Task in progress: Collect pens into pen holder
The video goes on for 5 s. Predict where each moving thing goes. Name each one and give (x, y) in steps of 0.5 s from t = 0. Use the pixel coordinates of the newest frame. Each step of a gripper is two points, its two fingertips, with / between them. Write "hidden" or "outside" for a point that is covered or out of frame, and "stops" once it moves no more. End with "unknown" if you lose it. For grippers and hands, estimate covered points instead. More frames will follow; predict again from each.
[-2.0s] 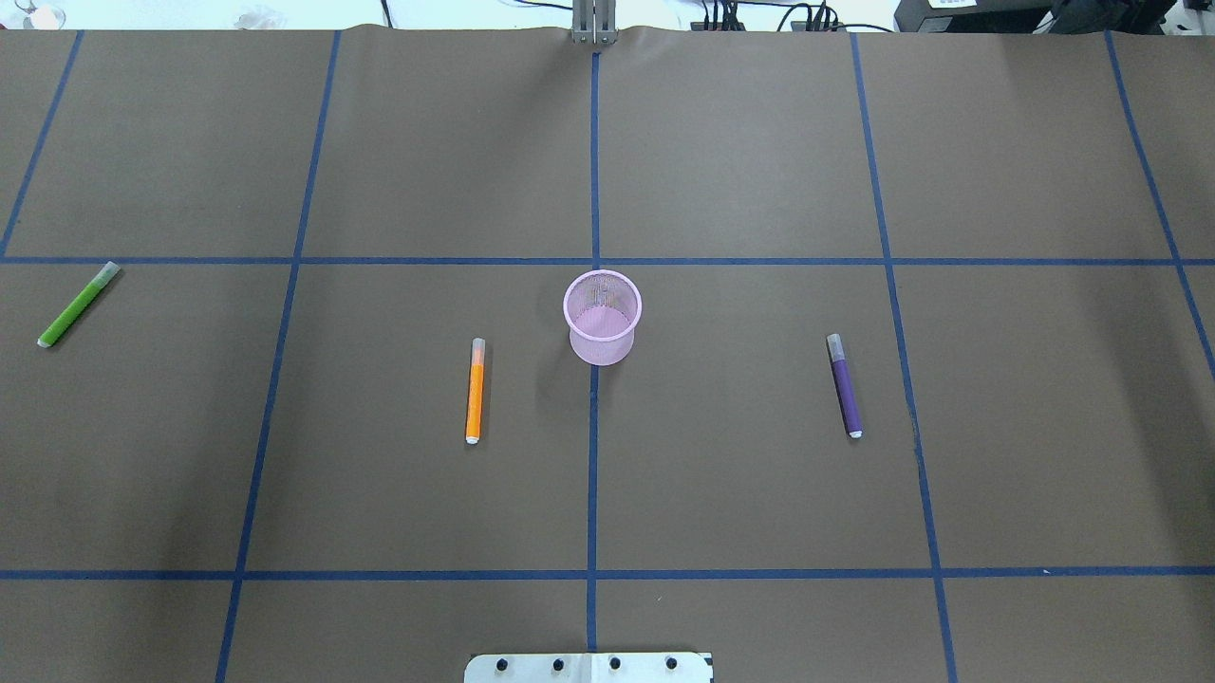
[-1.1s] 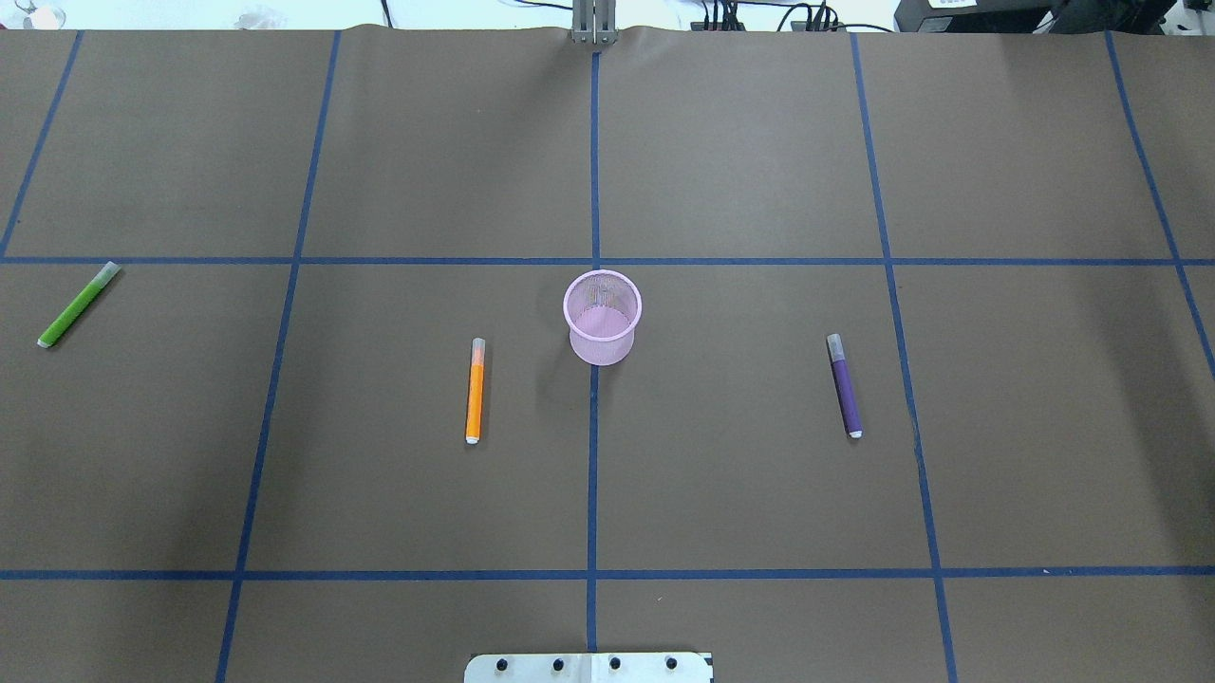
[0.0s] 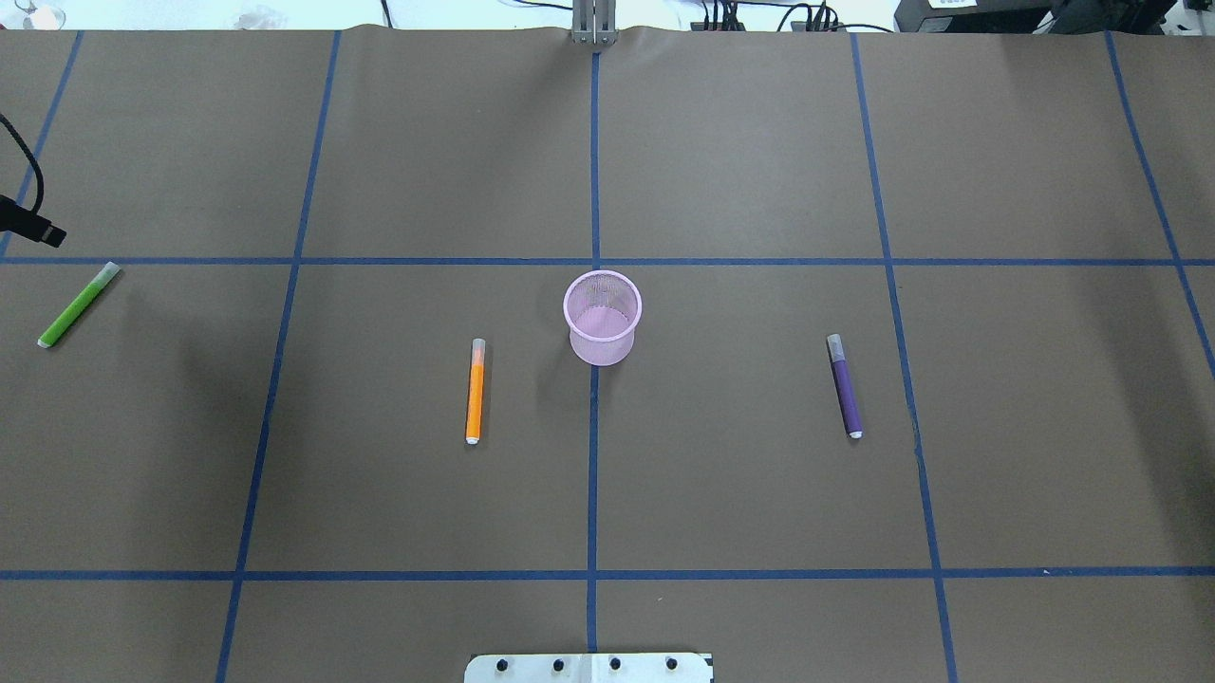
green pen: (78, 305) (78, 305) (78, 305) (78, 305) (78, 305) (78, 305) (78, 305) (78, 305) (82, 289) (92, 242) (102, 188)
robot's left gripper: (4, 214)/(60, 241) (56, 239)/(109, 266) (71, 262)/(121, 289) (77, 271)/(118, 293) (80, 277)/(113, 294) (81, 281)/(114, 298) (81, 285)/(112, 301) (86, 291)/(106, 301) (97, 287)/(106, 292) (100, 221)/(109, 226) (122, 157)/(132, 163)

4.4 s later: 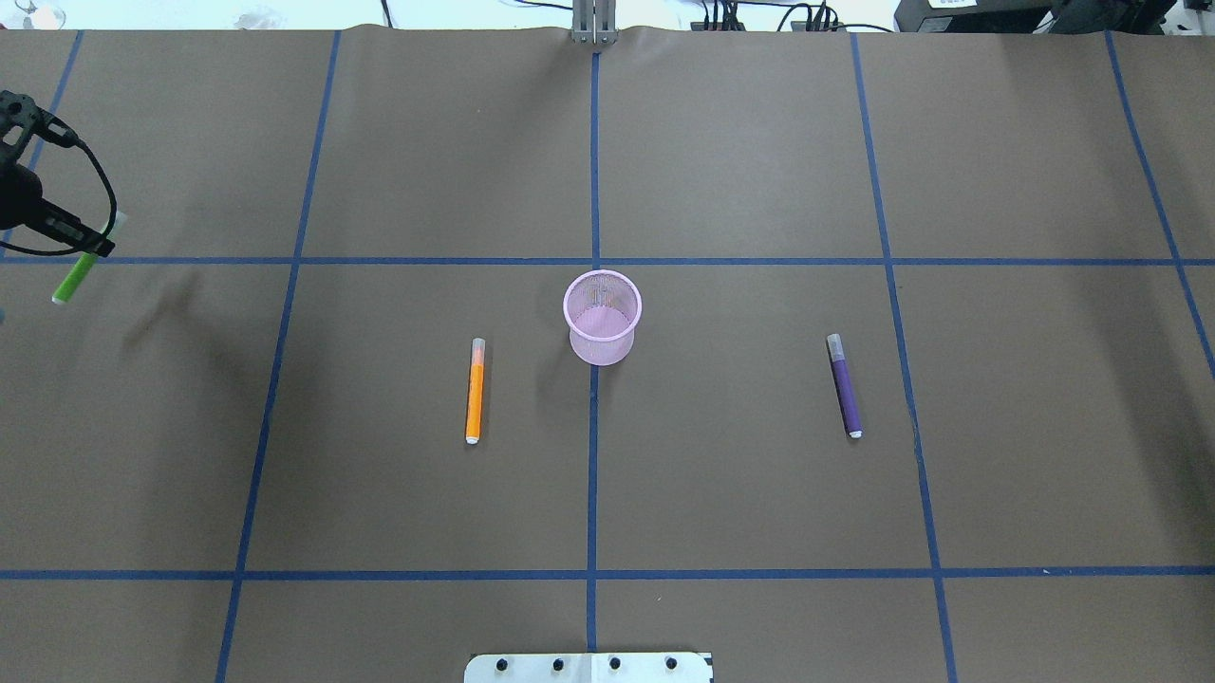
green pen: (89, 258) (99, 204) (123, 154) (153, 116) (166, 109) (172, 113) (175, 114) (176, 113) (177, 111) (179, 109) (193, 99)
robot's left gripper: (102, 246)/(111, 251) (113, 172)/(123, 178) (143, 122)/(154, 127) (166, 93)/(176, 98) (171, 92)/(182, 97) (180, 98)/(190, 103) (182, 98)/(192, 103) (182, 97)/(193, 102) stops

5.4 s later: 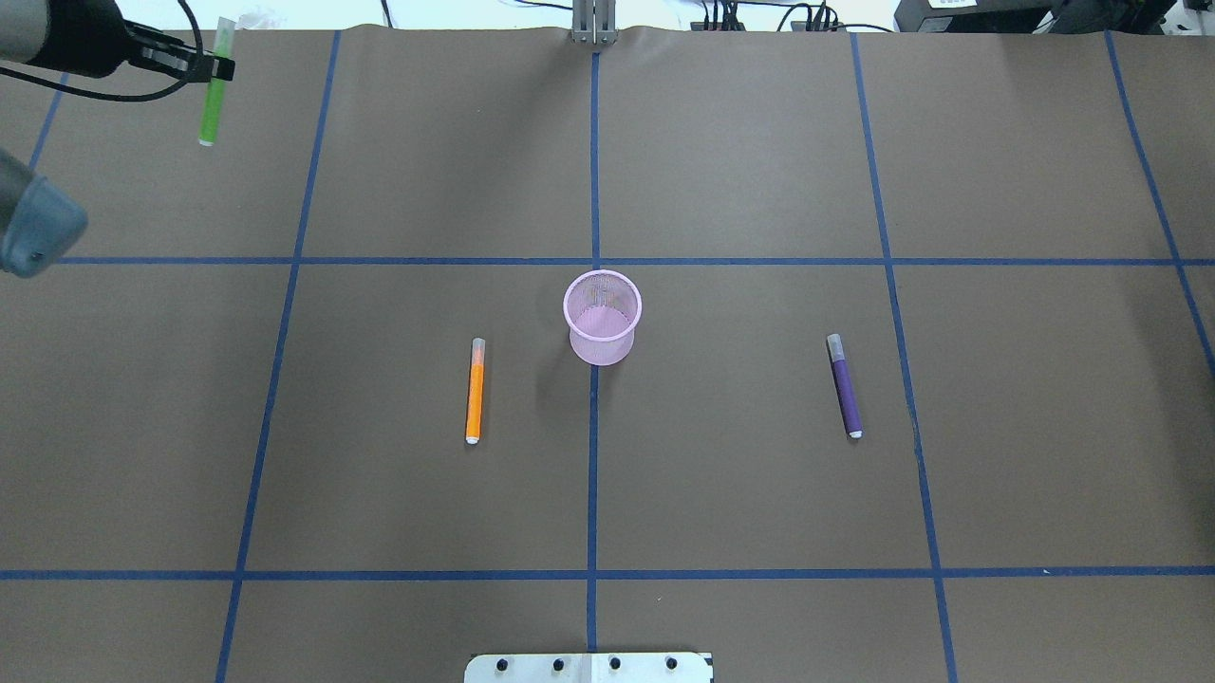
green pen: (216, 82) (320, 112) (476, 167) (568, 197) (601, 214) (611, 233) (605, 264) (598, 295) (596, 305) stops
yellow pen: hidden hidden hidden hidden (1213, 171) (1210, 168) (1203, 161) (1195, 154) (1172, 139) (1140, 121) (1109, 102)
robot's left gripper: (225, 68)/(236, 73) (373, 114)/(384, 118) (504, 150)/(515, 153) (578, 186)/(589, 189) (614, 203)/(624, 206) (612, 227)/(623, 230) (606, 244)/(616, 249) (594, 240)/(632, 256) (588, 229)/(635, 247) (512, 217)/(568, 228) (430, 265)/(495, 271)
robot's right gripper: outside outside outside (1213, 161)/outside (1208, 153)/outside (1203, 150)/(1213, 148) (1198, 148)/(1208, 145) (1189, 138)/(1199, 135) (1162, 106)/(1173, 103) (1135, 84)/(1146, 80) (1083, 74)/(1093, 70)

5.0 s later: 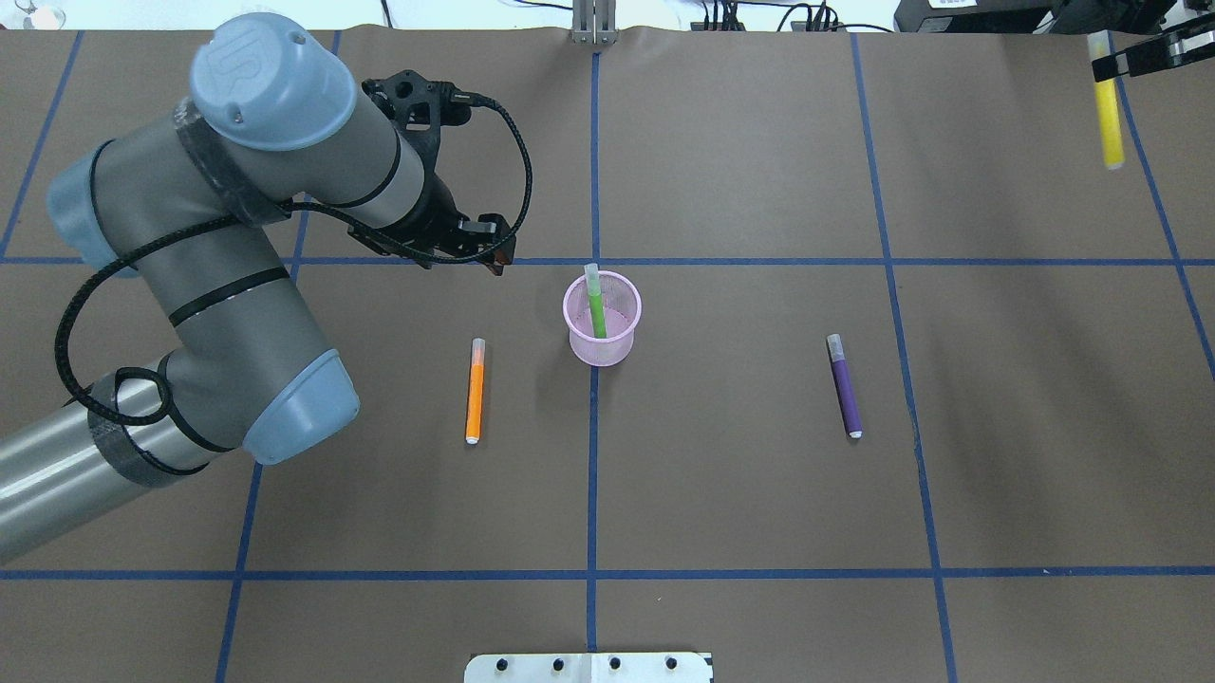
orange pen: (475, 391) (475, 391) (475, 391) (475, 391) (475, 391) (475, 391) (475, 391) (476, 391) (481, 376) (475, 317) (422, 223)
yellow pen: (1107, 101) (1022, 117) (938, 134) (871, 149) (850, 161) (831, 168) (816, 173) (814, 173) (811, 168) (788, 166) (704, 203)
robot's left gripper: (427, 269)/(492, 274) (412, 312)/(479, 316) (427, 349)/(496, 355) (444, 354)/(510, 359) (451, 361)/(505, 365) (456, 366)/(499, 369) (461, 368)/(497, 371) (470, 371)/(490, 372) (482, 367)/(494, 368) (471, 282)/(484, 282) (421, 192)/(435, 193)
robot's right gripper: (1074, 75)/(1084, 72) (971, 93)/(980, 89) (901, 108)/(911, 104) (861, 124)/(871, 121) (829, 137)/(839, 133) (812, 145)/(822, 141) (807, 147)/(817, 143) (806, 147)/(816, 143) (806, 145)/(816, 141) (776, 138)/(786, 134) (695, 177)/(706, 172)

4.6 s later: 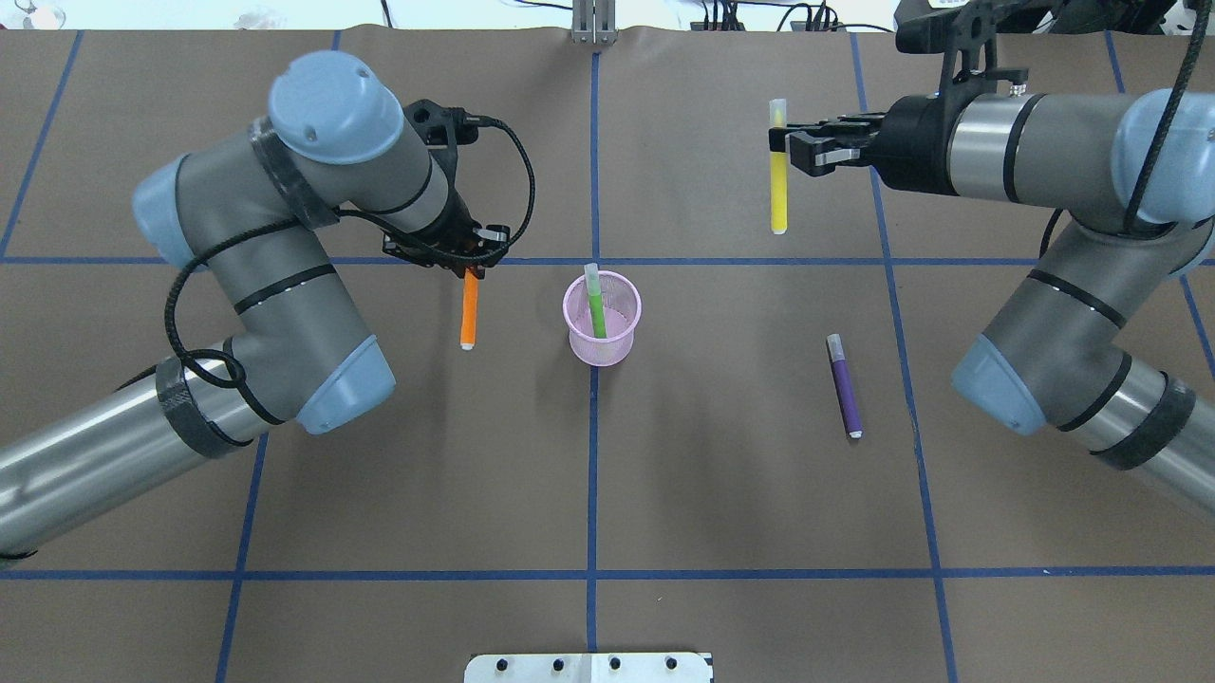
orange pen: (471, 294) (413, 215) (386, 207) (375, 211) (371, 214) (371, 213) (372, 211) (387, 195) (407, 174) (452, 185) (517, 227)
yellow pen: (778, 167) (687, 214) (634, 250) (616, 250) (613, 268) (610, 286) (605, 300) stops
robot's left gripper: (461, 254)/(475, 254) (410, 182)/(424, 183) (384, 178)/(398, 180) (374, 184)/(388, 186) (371, 186)/(384, 188) (369, 188)/(382, 190) (370, 189)/(384, 190) (382, 146)/(395, 149) (393, 129)/(405, 132) (453, 160)/(464, 163) (513, 200)/(524, 204)
robot's right gripper: (759, 145)/(769, 141) (674, 192)/(686, 187) (624, 227)/(636, 222) (603, 226)/(615, 221) (602, 248)/(614, 243) (600, 261)/(614, 256) (584, 266)/(627, 250) (578, 267)/(644, 246) (642, 239)/(712, 227) (735, 239)/(808, 238) (780, 260)/(854, 265)

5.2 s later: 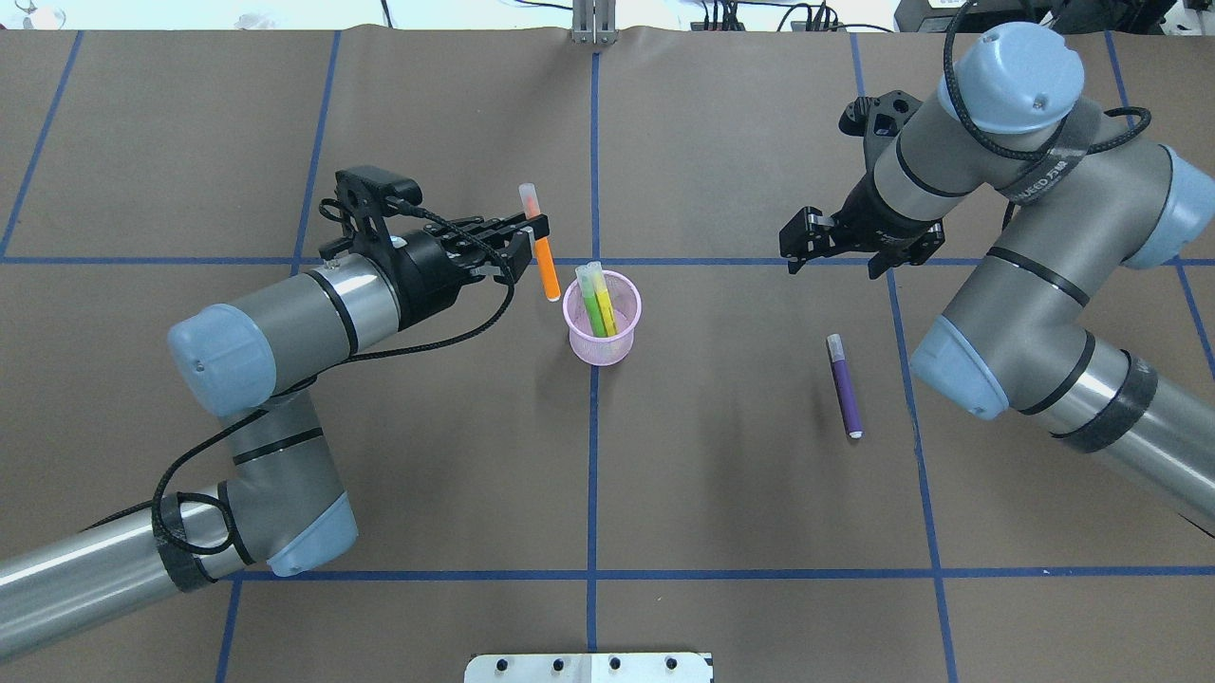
orange pen: (539, 243) (564, 257) (593, 265) (598, 272) (604, 289) (618, 309) stops
robot's left gripper: (536, 217)/(547, 221) (572, 237)/(583, 241) (594, 238)/(604, 242) (593, 244)/(603, 248) (597, 255)/(607, 258) (601, 258)/(618, 264) (597, 239)/(638, 252) (578, 170)/(623, 174) (517, 119)/(584, 116) (456, 99)/(527, 92) (449, 100)/(519, 92)
robot's right gripper: (792, 268)/(866, 273) (807, 280)/(879, 283) (806, 282)/(878, 285) (805, 282)/(877, 285) (804, 283)/(876, 285) (802, 283)/(874, 285) (801, 284)/(873, 287) (797, 289)/(869, 291) (796, 309)/(867, 308) (795, 333)/(866, 329) (806, 348)/(872, 340)

